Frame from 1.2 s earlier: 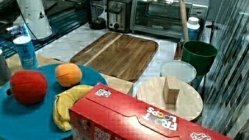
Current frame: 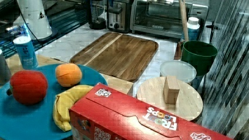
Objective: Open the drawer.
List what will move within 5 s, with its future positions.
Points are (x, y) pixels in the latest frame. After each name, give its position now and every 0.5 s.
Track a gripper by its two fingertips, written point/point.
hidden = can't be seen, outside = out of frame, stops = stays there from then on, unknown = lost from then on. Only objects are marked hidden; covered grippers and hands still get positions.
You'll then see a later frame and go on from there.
wooden drawer with black handle: (68, 86) (68, 86) (68, 86) (68, 86) (68, 86) (68, 86) (68, 86) (68, 86) (68, 86) (69, 85) (73, 81)
robot gripper: (97, 9)/(111, 7) (96, 16)/(110, 13) (94, 23)/(110, 18) (92, 31)/(108, 25) (86, 43)/(103, 36) (81, 55)/(98, 47) (77, 65)/(94, 57) (77, 73)/(92, 66) (77, 75)/(93, 68) (79, 72)/(97, 67) (88, 67)/(106, 63)

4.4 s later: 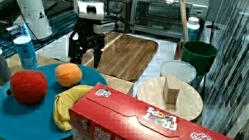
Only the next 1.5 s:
wooden drawer with black handle: (68, 86) (72, 82) (80, 74) (92, 63)
robot gripper: (77, 73)/(96, 68) (87, 68)/(104, 64) (98, 61)/(114, 57) (113, 49)/(124, 48)

